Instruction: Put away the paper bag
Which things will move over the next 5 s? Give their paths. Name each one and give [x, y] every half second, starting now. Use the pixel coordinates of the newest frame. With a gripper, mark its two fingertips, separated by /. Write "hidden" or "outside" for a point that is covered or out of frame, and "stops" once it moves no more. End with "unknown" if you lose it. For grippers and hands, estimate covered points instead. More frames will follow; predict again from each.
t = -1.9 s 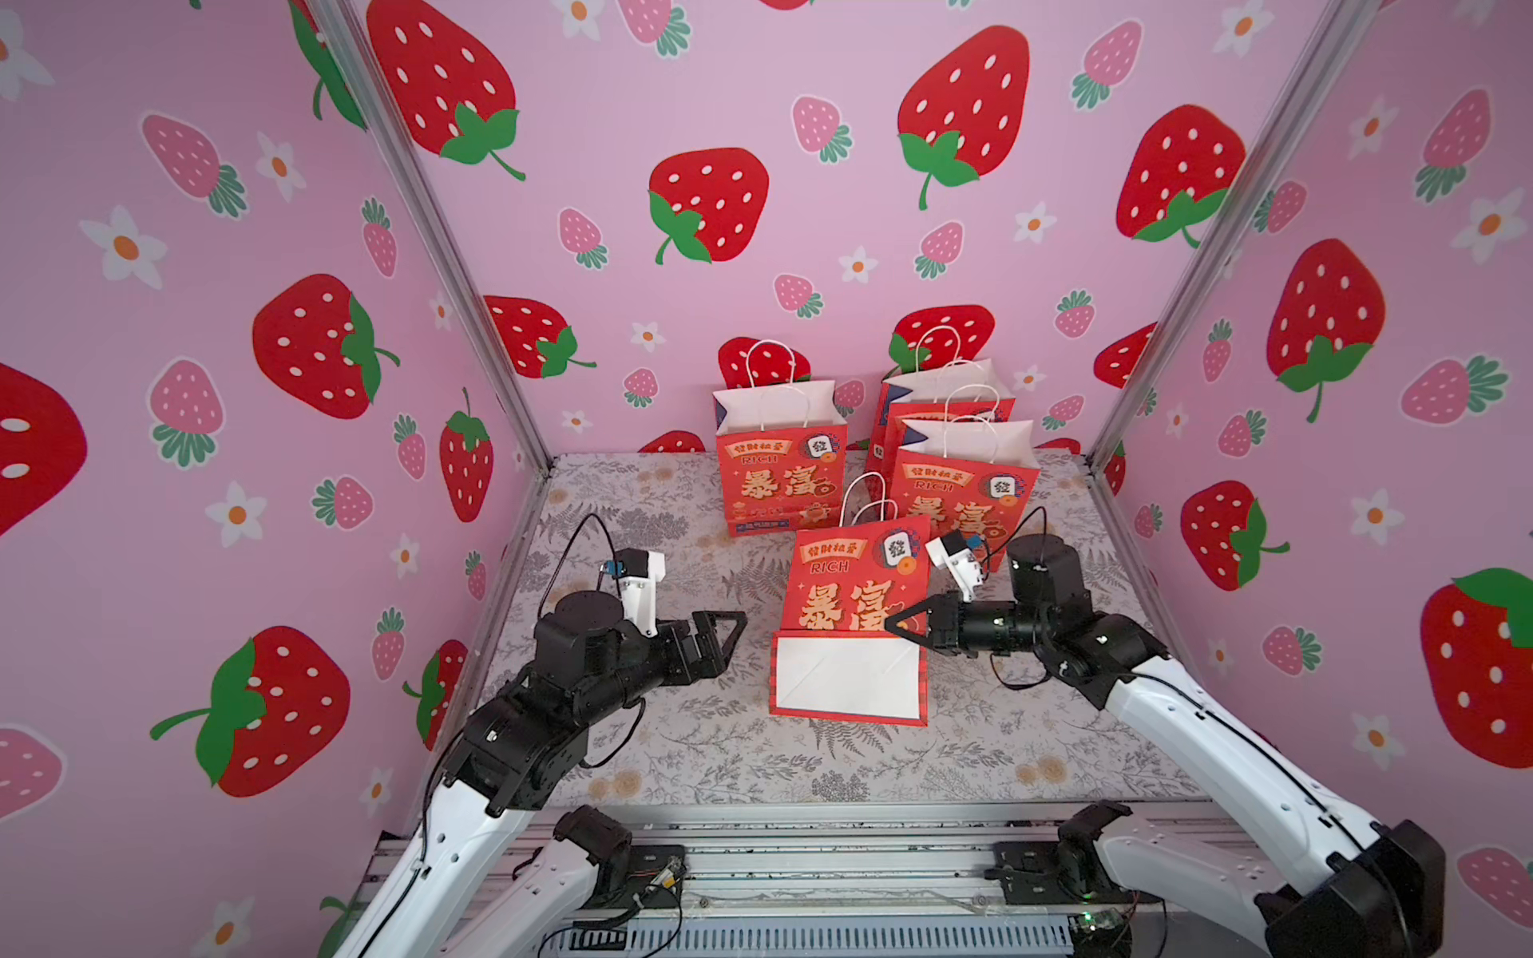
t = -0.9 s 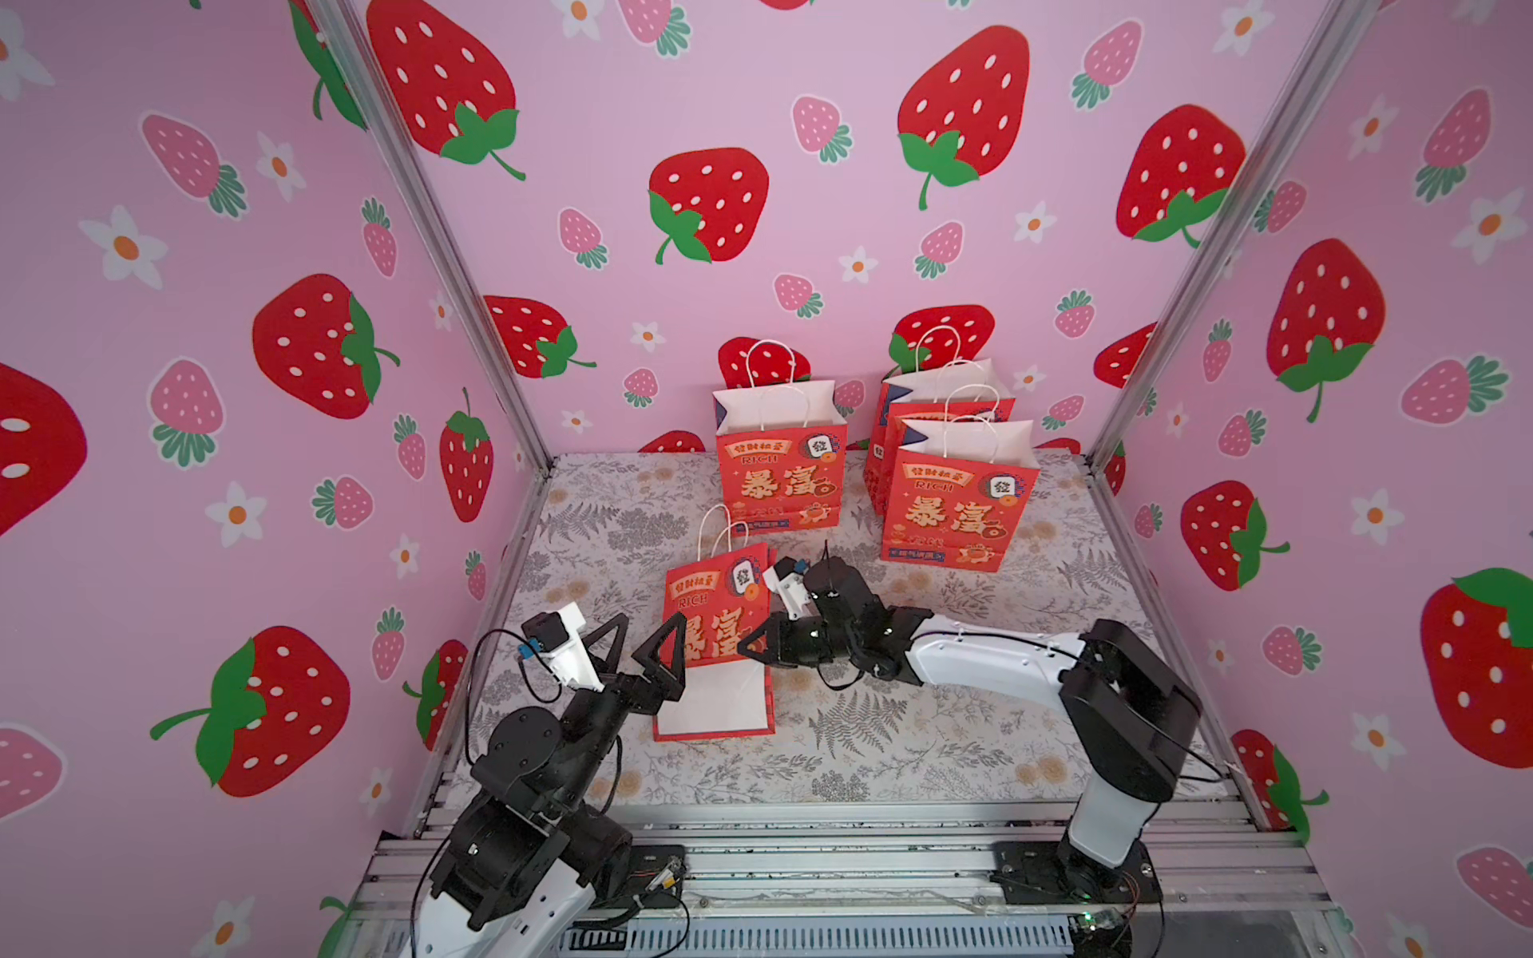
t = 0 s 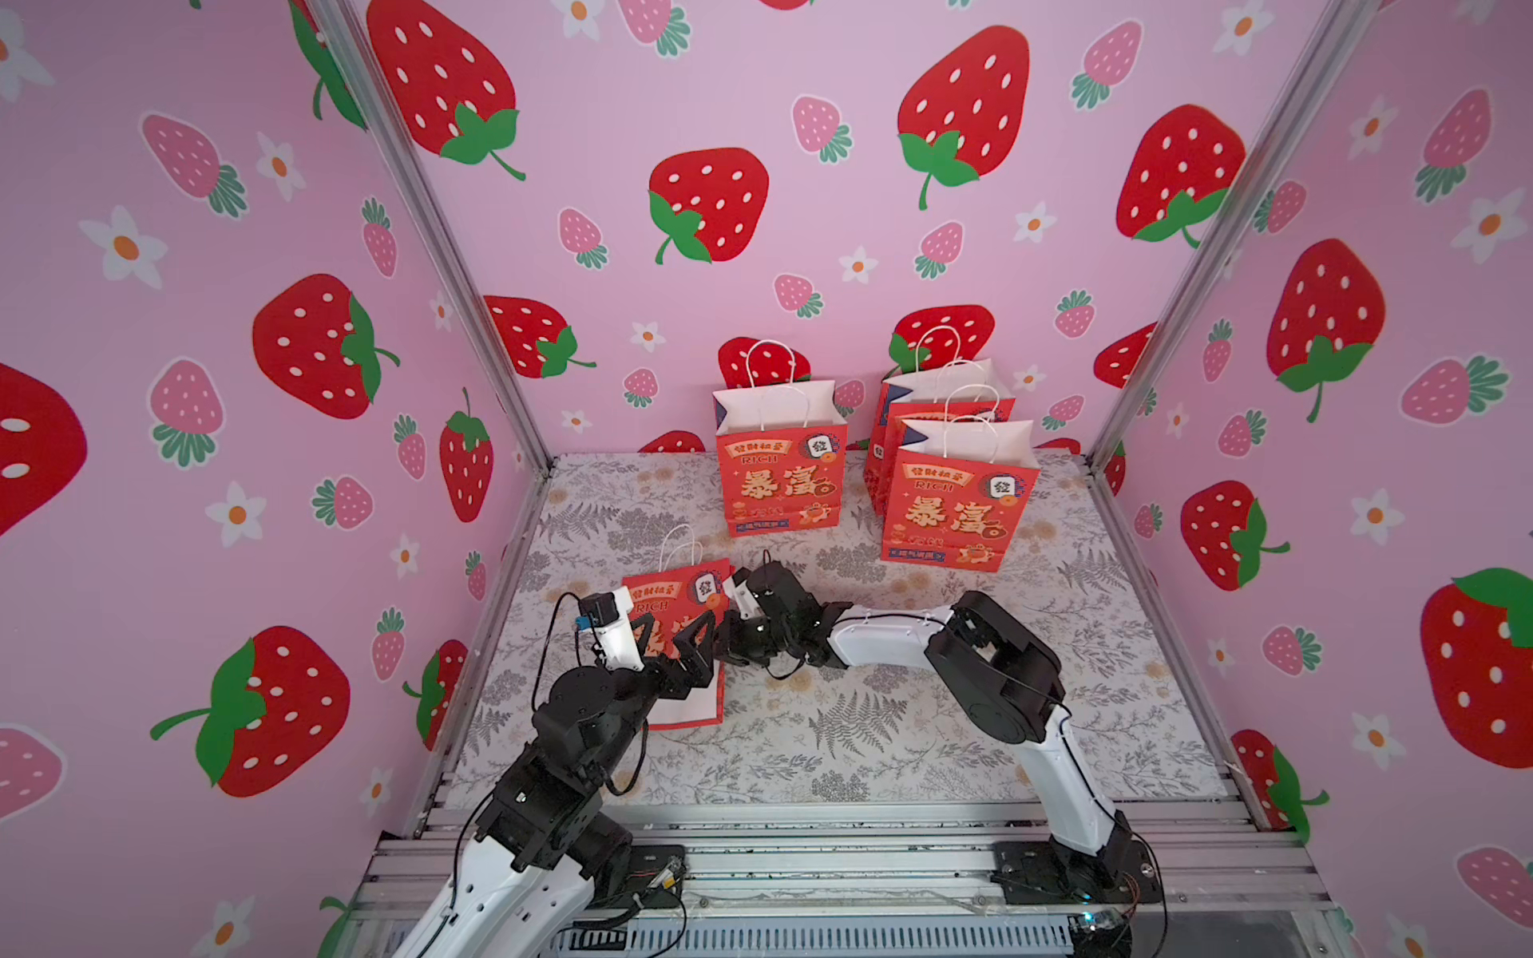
red paper bag: [956, 496] [956, 496] [956, 496] [956, 496] [956, 496] [956, 496] [956, 496] [956, 496] [956, 496] [940, 503] [926, 504]
left gripper: [711, 613]/[654, 616] [713, 612]/[653, 616] [720, 608]/[664, 609] [752, 596]/[726, 579] [784, 583]/[789, 548] [806, 603]/[820, 572] stops
right gripper: [704, 642]/[709, 637] [707, 645]/[710, 637] [727, 645]/[728, 633] [817, 638]/[809, 610] [906, 630]/[890, 588] [978, 596]/[968, 555] [1027, 549]/[1019, 511] [1019, 515]/[1003, 479] [1023, 496]/[1011, 460] [985, 501]/[983, 486] [961, 500]/[965, 494]

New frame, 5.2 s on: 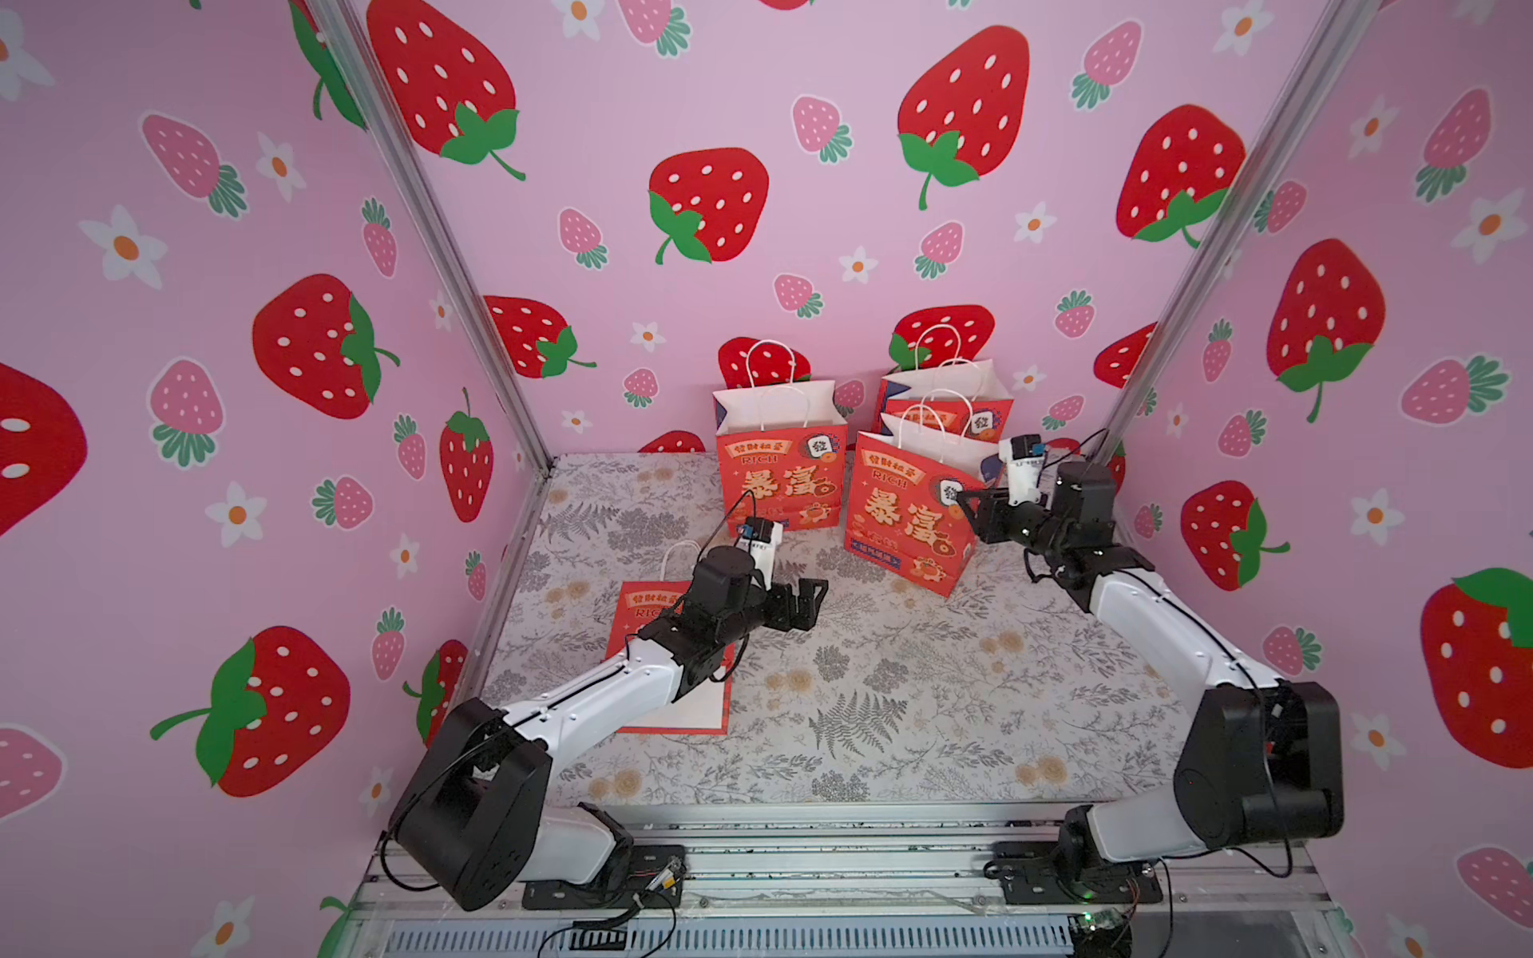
red paper bag: [920, 503] [910, 508] [922, 551] [908, 579] [894, 607] [883, 612] [869, 608] [873, 606] [871, 596] [865, 579] [865, 574]
left gripper: [814, 613]/[829, 582] [812, 601]/[829, 568] [800, 606]/[814, 568] [784, 605]/[798, 568] [767, 604]/[782, 568] [778, 588]/[787, 570] [792, 581]/[797, 568] [803, 578]/[801, 569] [799, 571]/[794, 564] [786, 560]/[781, 555] [782, 557]/[777, 551]
right gripper: [956, 498]/[961, 493] [951, 520]/[956, 513] [961, 553]/[965, 548] [950, 571]/[954, 566] [939, 588]/[944, 583] [923, 586]/[927, 581] [927, 581]/[931, 576] [932, 578]/[937, 573] [933, 579]/[938, 575] [932, 583]/[937, 578] [933, 570]/[938, 564]

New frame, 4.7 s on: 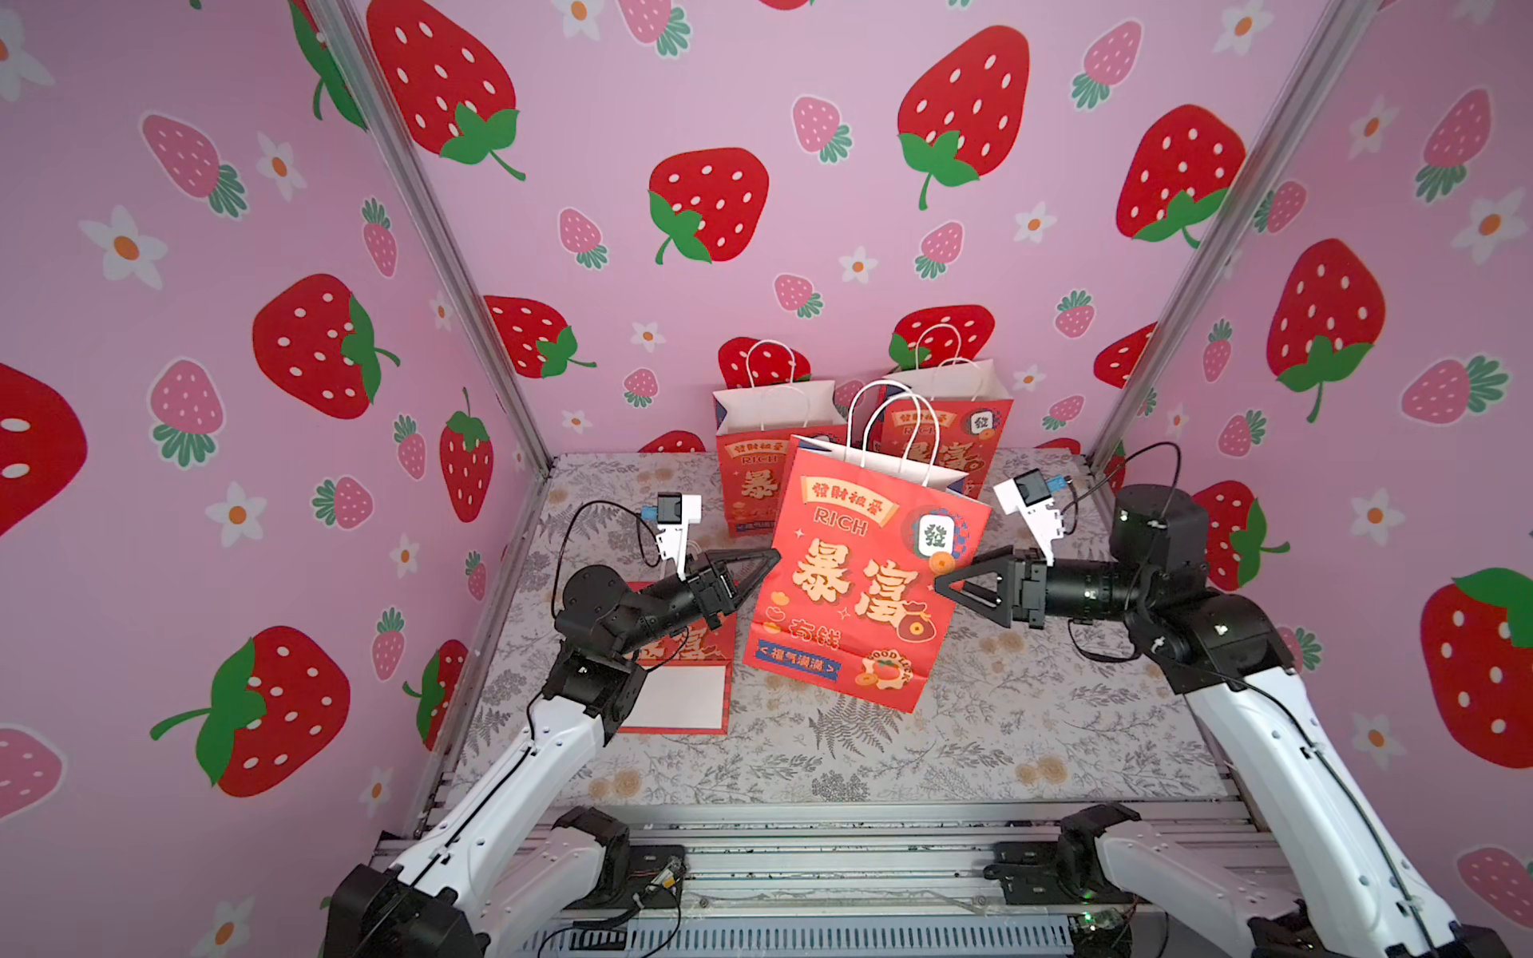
red paper bag: [862, 572] [867, 575] [863, 571] [866, 579] [855, 583] [829, 565] [832, 549] [834, 532] [837, 521] [845, 530] [853, 557]
left gripper: [781, 556]/[776, 551] [783, 558]/[778, 551] [793, 564]/[788, 557] [812, 577]/[807, 572] [806, 572]/[802, 568] [778, 548]/[776, 544] [781, 523]/[778, 518] [784, 502]/[779, 497] [786, 490]/[782, 486] [793, 494]/[788, 489] [803, 518]/[798, 513]
right gripper: [932, 584]/[937, 580] [934, 560]/[939, 553] [926, 547]/[931, 541] [920, 547]/[925, 540] [921, 543]/[930, 536] [961, 551]/[992, 532] [958, 584]/[965, 559] [947, 603]/[944, 570] [926, 601]/[933, 559] stops

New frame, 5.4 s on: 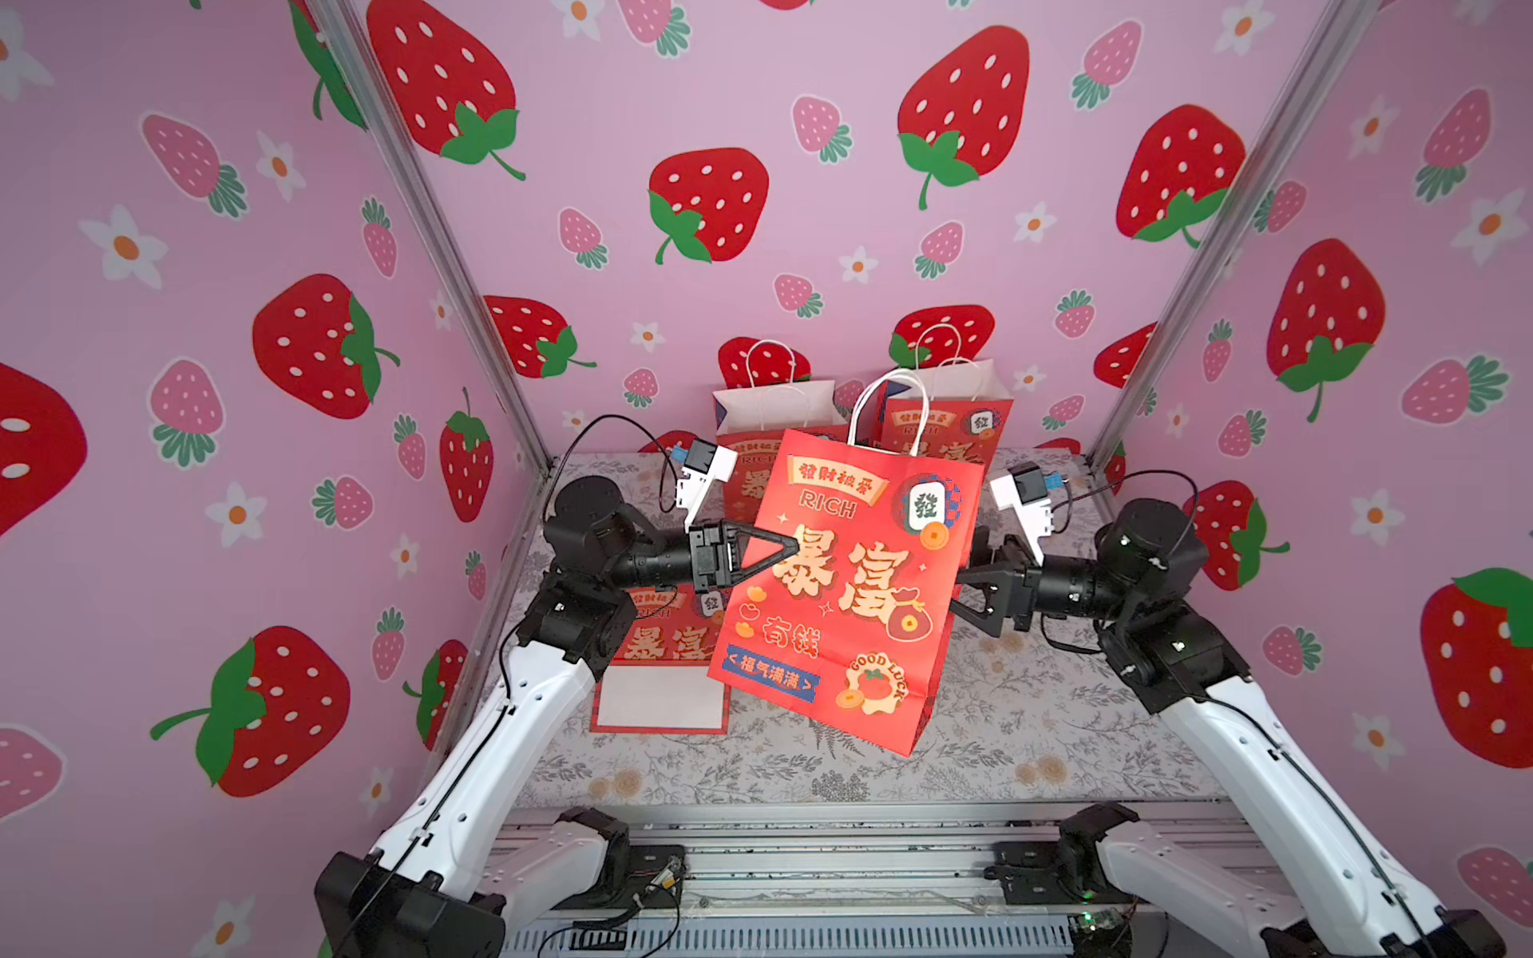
red paper bag: [848, 592] [846, 601] [851, 595] [857, 585] [866, 579] [881, 568] [888, 554] [888, 544] [862, 572] [874, 619] [876, 632]
left gripper: [798, 546]/[793, 541] [798, 558]/[793, 553] [802, 559]/[797, 554] [807, 554]/[802, 549] [814, 564]/[810, 560] [815, 587]/[809, 577] [803, 602]/[794, 576] [791, 617]/[780, 576] [781, 626]/[772, 580] [775, 627]/[768, 574] [774, 623]/[760, 572]
right gripper: [944, 596]/[951, 556] [937, 575]/[968, 532] [923, 559]/[949, 531] [903, 541]/[918, 530] [904, 522]/[910, 517] [909, 506]/[914, 501] [918, 485]/[923, 479] [921, 471]/[926, 464] [893, 503]/[898, 497] [899, 541]/[904, 536] [901, 556]/[905, 551]

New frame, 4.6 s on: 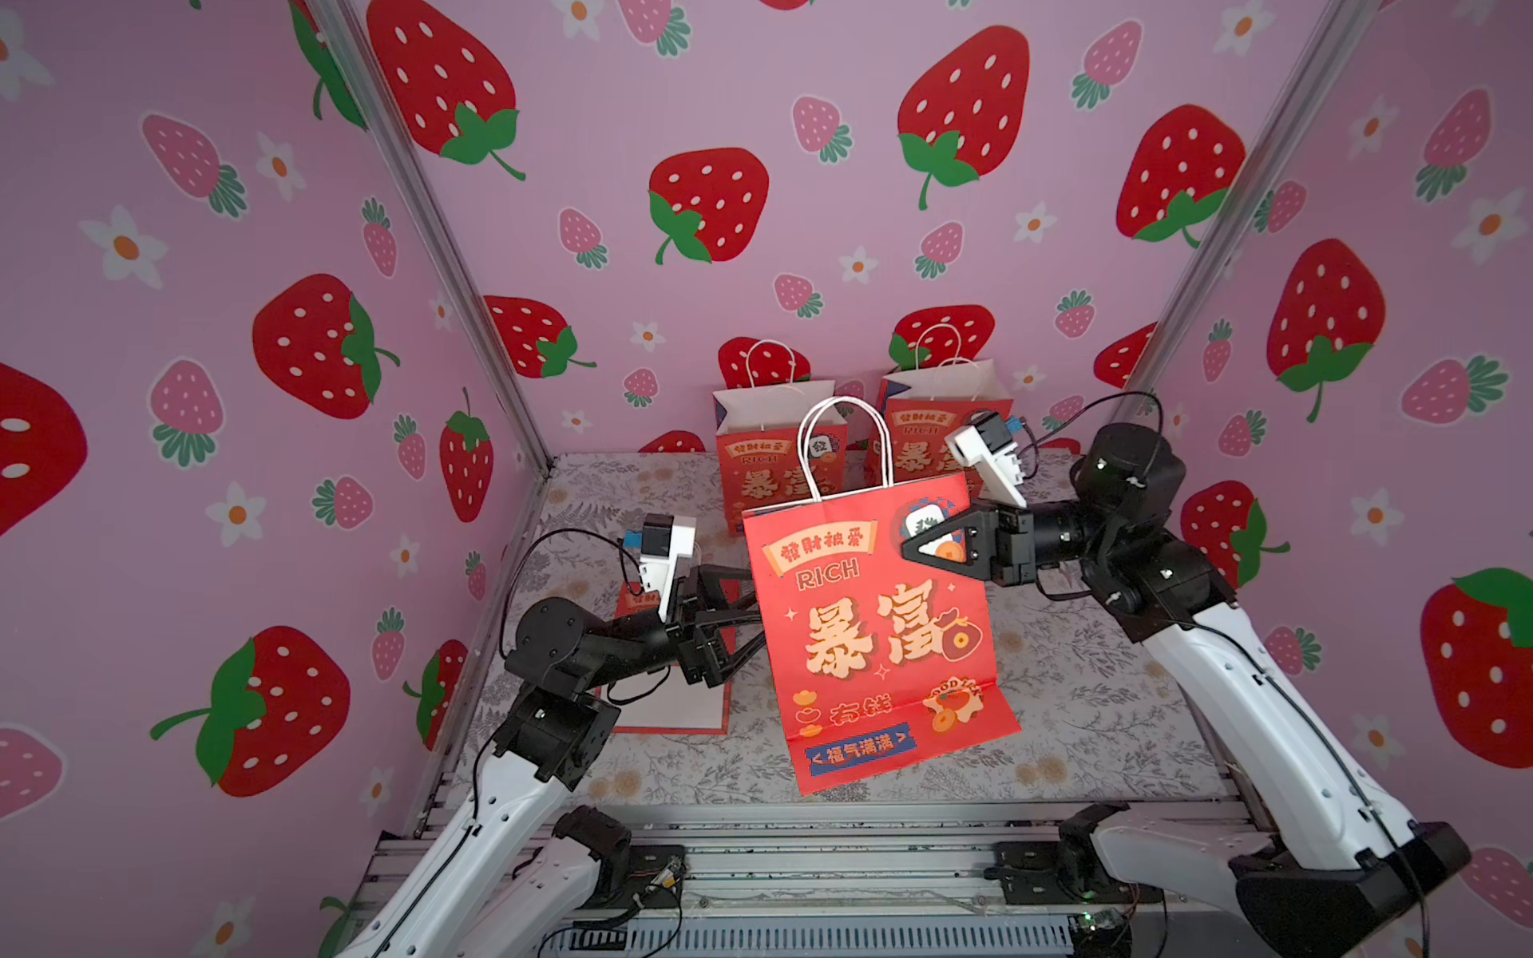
red paper bag: [877, 632] [876, 631] [875, 630] [872, 633] [868, 633] [864, 638] [864, 637] [866, 619] [865, 584] [868, 567] [862, 554]
left gripper: [774, 627]/[766, 572] [774, 622]/[758, 571] [774, 616]/[748, 570] [795, 595]/[761, 565] [814, 589]/[801, 580] [818, 589]/[812, 584] [820, 595]/[815, 591] [820, 597]/[815, 592] [816, 555]/[811, 550] stops
right gripper: [901, 551]/[905, 546] [901, 558]/[905, 553] [901, 565]/[905, 560] [899, 573]/[904, 568] [893, 571]/[897, 566] [897, 561]/[902, 557] [906, 548]/[911, 543] [916, 535]/[921, 530] [921, 539]/[926, 534] [919, 532]/[924, 527] [910, 520]/[915, 515]

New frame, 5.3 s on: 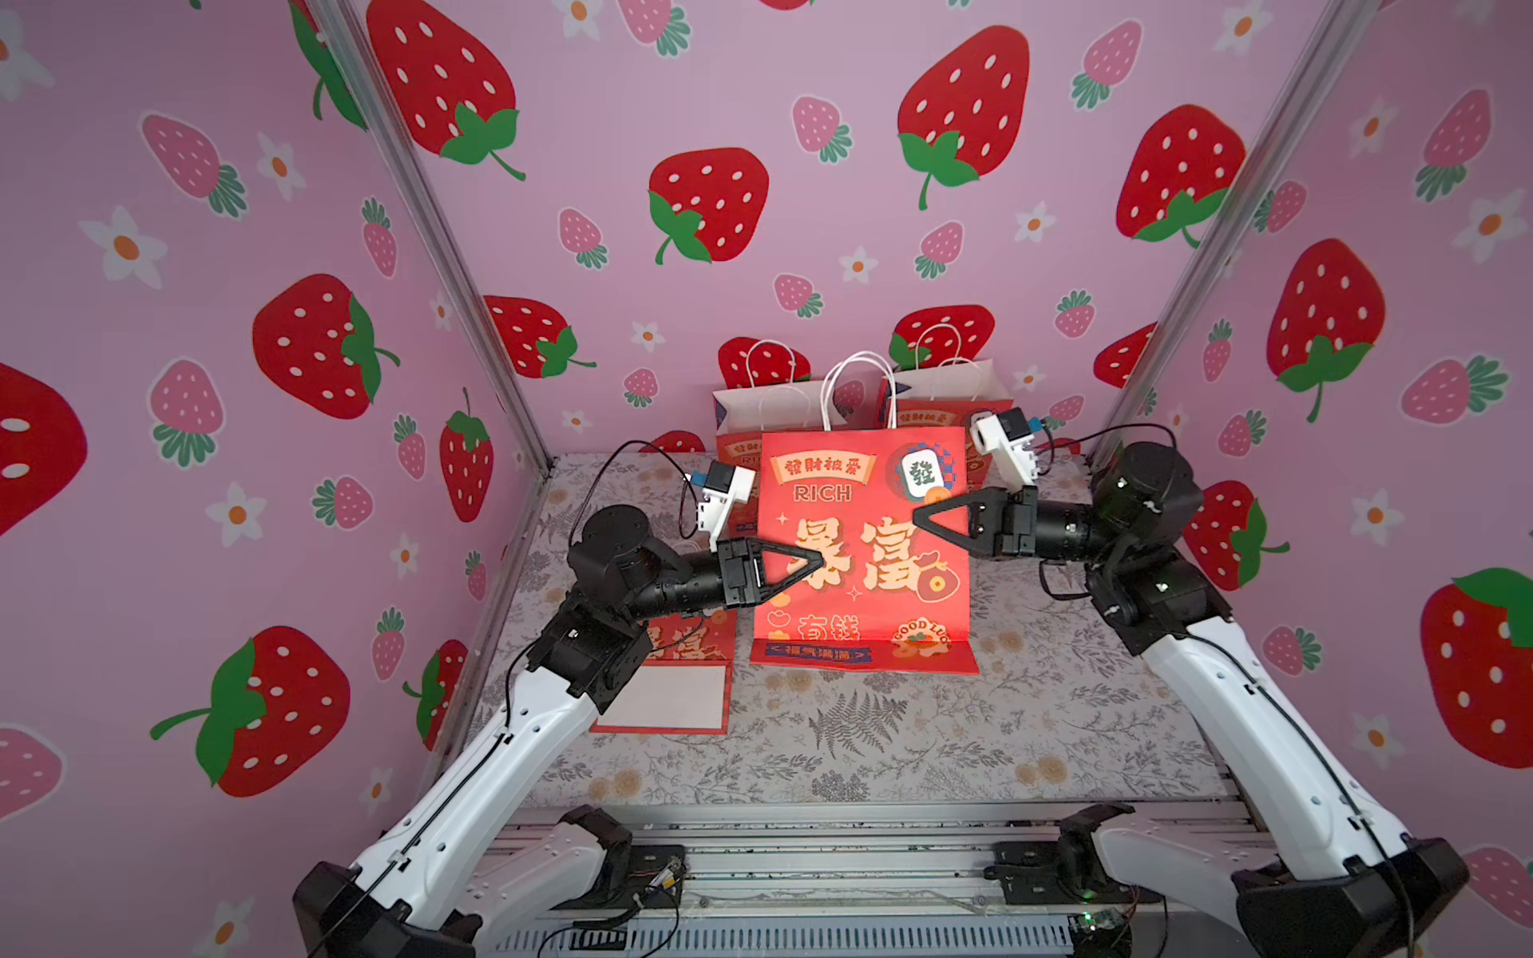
left gripper: [824, 560]/[819, 556] [825, 557]/[820, 553] [826, 554]/[821, 549] [829, 566]/[824, 561] [825, 593]/[816, 586] [839, 604]/[832, 599] [840, 592]/[834, 587] [842, 580]/[837, 575] [844, 562]/[839, 557] [835, 530]/[830, 525] [829, 532]/[824, 527]
right gripper: [910, 517]/[915, 513] [908, 535]/[913, 530] [906, 552]/[911, 547] [910, 556]/[915, 551] [919, 546]/[924, 541] [925, 540]/[929, 535] [925, 557]/[929, 552] [923, 572]/[928, 567] [918, 584]/[923, 579] stops

